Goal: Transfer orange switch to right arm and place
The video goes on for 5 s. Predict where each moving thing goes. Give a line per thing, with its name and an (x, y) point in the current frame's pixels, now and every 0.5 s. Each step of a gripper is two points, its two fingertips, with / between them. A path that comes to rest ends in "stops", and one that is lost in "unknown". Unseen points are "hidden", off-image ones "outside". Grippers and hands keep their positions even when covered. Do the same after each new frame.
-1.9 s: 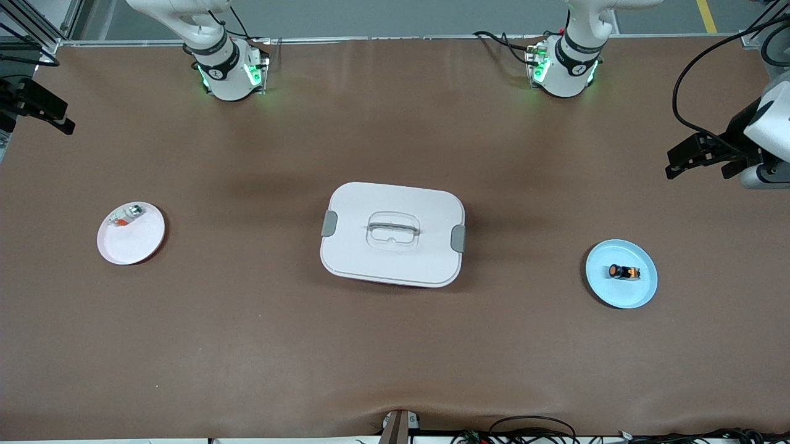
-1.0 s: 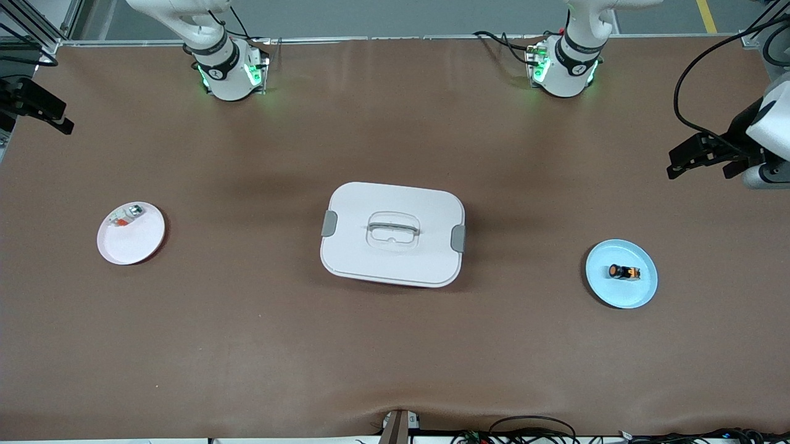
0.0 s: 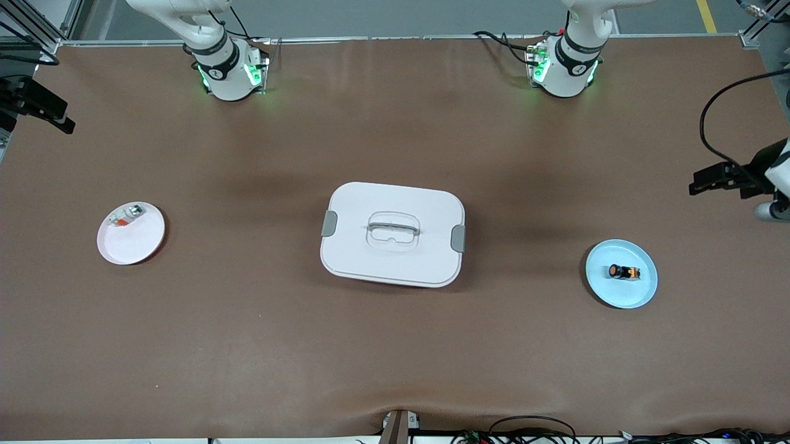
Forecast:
robot's left gripper: (692, 191)/(740, 194) (669, 220)/(712, 224) (649, 239)/(688, 247) (636, 250)/(672, 258) (624, 266)/(659, 274) (615, 266)/(648, 273) (611, 265)/(643, 272) stops

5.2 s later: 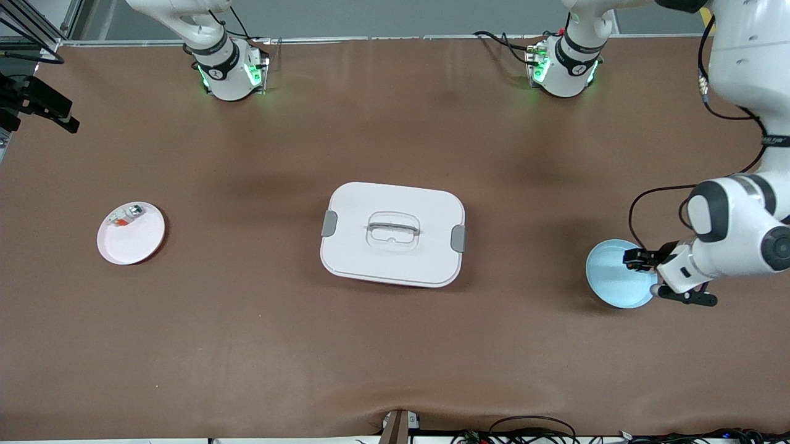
orange and black switch: (639, 263) (661, 240) (646, 207) (584, 192) (520, 178) (454, 165) (400, 154) (369, 153) (356, 148) stops
robot's left gripper: (625, 261)/(650, 265) (648, 236)/(675, 240) (634, 206)/(661, 206) (571, 190)/(599, 185) (505, 180)/(530, 168) (445, 171)/(465, 151) (386, 159)/(400, 135) (354, 173)/(359, 145) (339, 168)/(343, 141) stops
robot's right gripper: (21, 126)/(75, 128) (20, 126)/(75, 128) (20, 126)/(75, 128) (19, 127)/(73, 129) (12, 129)/(67, 132) (8, 128)/(65, 130) (36, 133)/(90, 131) (111, 143)/(154, 136) (214, 158)/(244, 146) (272, 161)/(292, 142) (301, 163)/(324, 140)

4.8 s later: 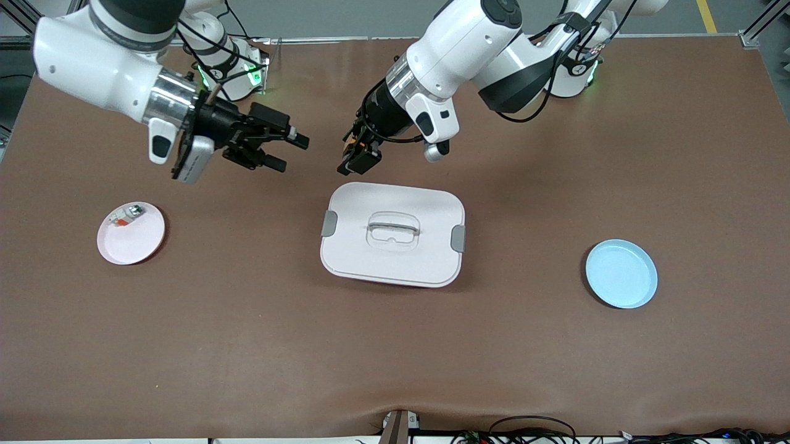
orange and black switch: (352, 149) (352, 149) (352, 150) (353, 151) (353, 152) (353, 152) (353, 152) (353, 152) (353, 153) (330, 174) (287, 194)
robot's left gripper: (341, 171)/(345, 143) (341, 171)/(345, 144) (342, 172)/(346, 145) (343, 173)/(347, 146) (343, 173)/(347, 146) (344, 174)/(348, 147) (344, 174)/(348, 147) (344, 175)/(348, 148) (345, 176)/(349, 147) (349, 181)/(354, 145) (385, 206)/(387, 169)
robot's right gripper: (286, 167)/(308, 145) (312, 159)/(334, 135) (326, 161)/(349, 138) (331, 166)/(354, 144) (336, 165)/(360, 142) (342, 164)/(362, 144) (352, 165)/(371, 147) (362, 161)/(373, 150) (362, 161)/(373, 150) (356, 166)/(367, 155) (289, 196)/(302, 182)

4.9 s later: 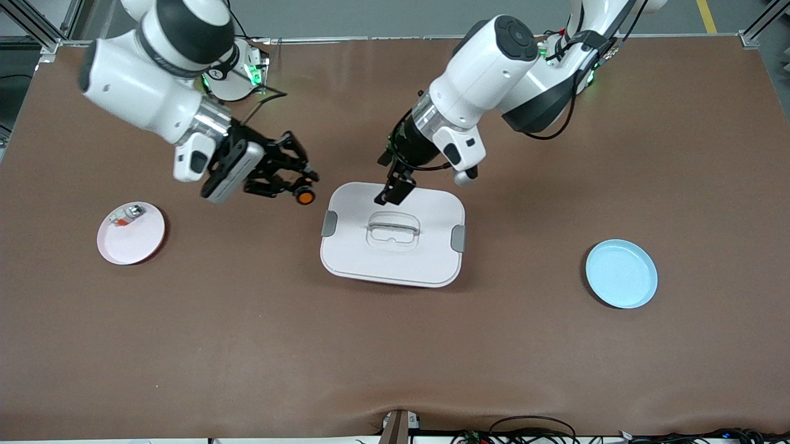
orange and black switch: (300, 192) (218, 205) (167, 207) (152, 208) (137, 210) (135, 218) (138, 226) (139, 230) (136, 232) (135, 236) (136, 239)
robot's left gripper: (379, 202)/(381, 166) (416, 213)/(415, 176) (440, 215)/(441, 181) (463, 224)/(469, 191) (501, 222)/(519, 194) (523, 222)/(553, 204) (546, 218)/(584, 211) (592, 212)/(636, 208) (639, 200)/(686, 193) (672, 194)/(721, 186) (676, 193)/(725, 184)
robot's right gripper: (303, 193)/(316, 180) (218, 208)/(229, 193) (159, 214)/(168, 198) (142, 214)/(150, 199) (124, 219)/(131, 204) (125, 226)/(130, 212) (130, 236)/(135, 223) (130, 239)/(135, 226) (127, 239)/(132, 226) (126, 244)/(130, 232) (124, 250)/(132, 228)

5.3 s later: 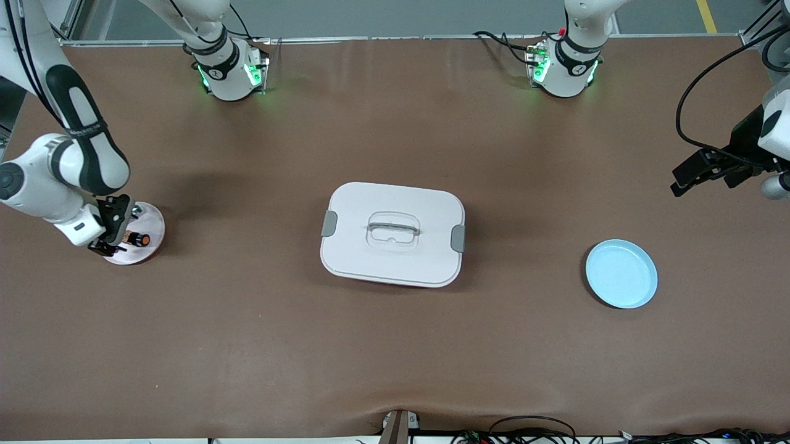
robot's left gripper: (676, 193)/(725, 184) (671, 192)/(720, 184) (666, 190)/(715, 182) (667, 190)/(717, 182) (668, 189)/(717, 181) (668, 185)/(719, 178) (672, 174)/(724, 170) (671, 157)/(724, 153) (667, 153)/(720, 149) (665, 153)/(719, 151) (665, 156)/(718, 155)
robot's right gripper: (121, 249)/(132, 219) (92, 231)/(110, 199) (84, 200)/(117, 175) (75, 176)/(118, 163) (72, 171)/(117, 164) (32, 170)/(84, 164) (30, 157)/(82, 158) (25, 149)/(78, 151) (28, 145)/(77, 146) (23, 135)/(72, 136) (26, 132)/(76, 131)

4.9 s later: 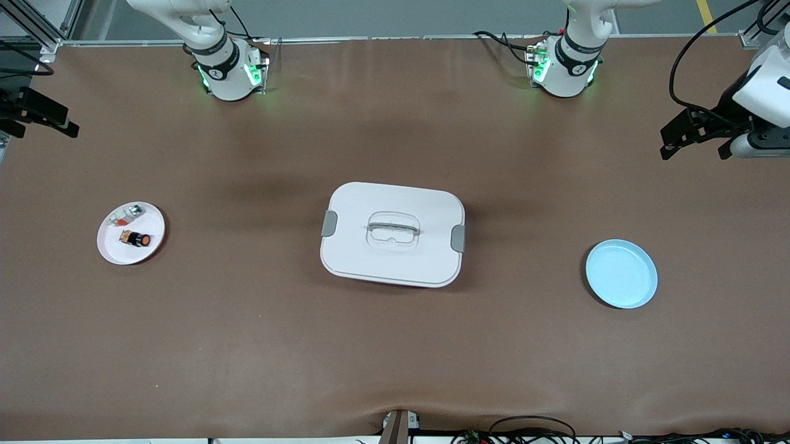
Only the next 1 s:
robot's right gripper: (26, 133)/(76, 132) (29, 126)/(79, 125) (33, 117)/(82, 116)

